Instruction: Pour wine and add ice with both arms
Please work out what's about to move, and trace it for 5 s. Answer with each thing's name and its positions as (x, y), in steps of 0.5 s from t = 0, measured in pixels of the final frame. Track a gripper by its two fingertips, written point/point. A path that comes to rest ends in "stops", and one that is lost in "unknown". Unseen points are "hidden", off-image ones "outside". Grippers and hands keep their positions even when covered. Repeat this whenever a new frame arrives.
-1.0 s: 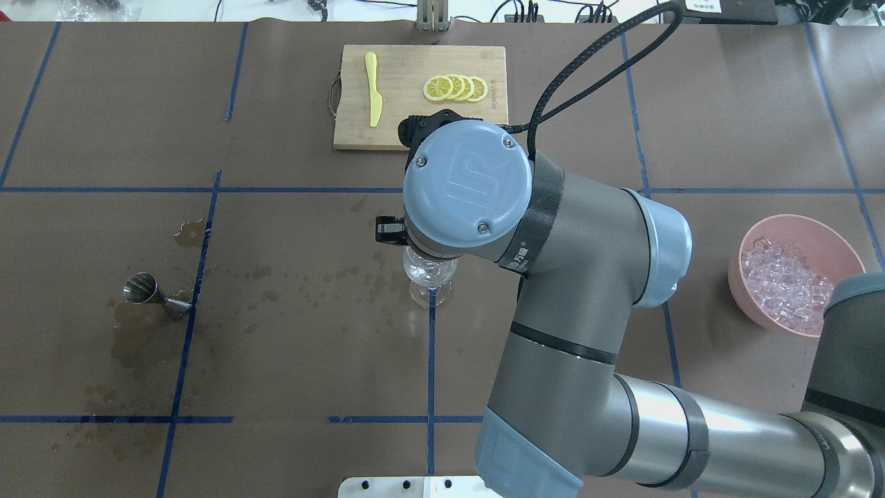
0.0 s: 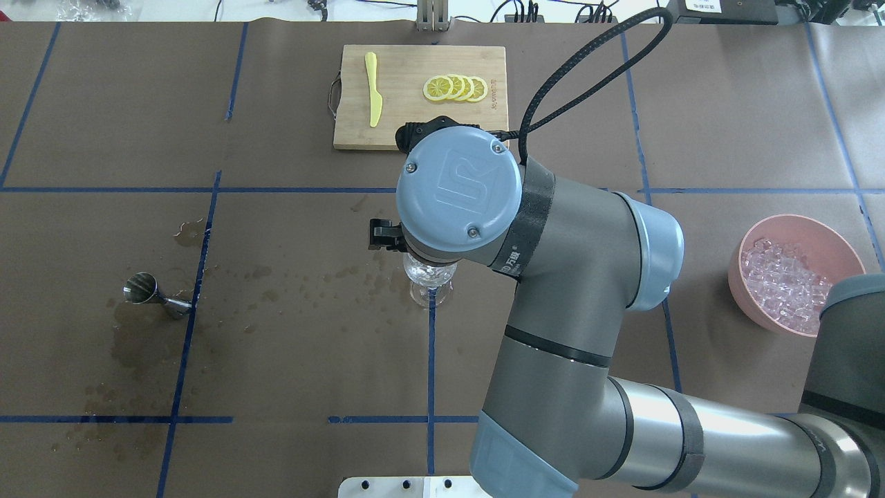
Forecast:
robot's right gripper: (395, 246)/(462, 246) (415, 224)/(482, 225) (526, 172)/(590, 167) (692, 159)/(750, 142) (862, 190)/outside outside outside outside outside stops

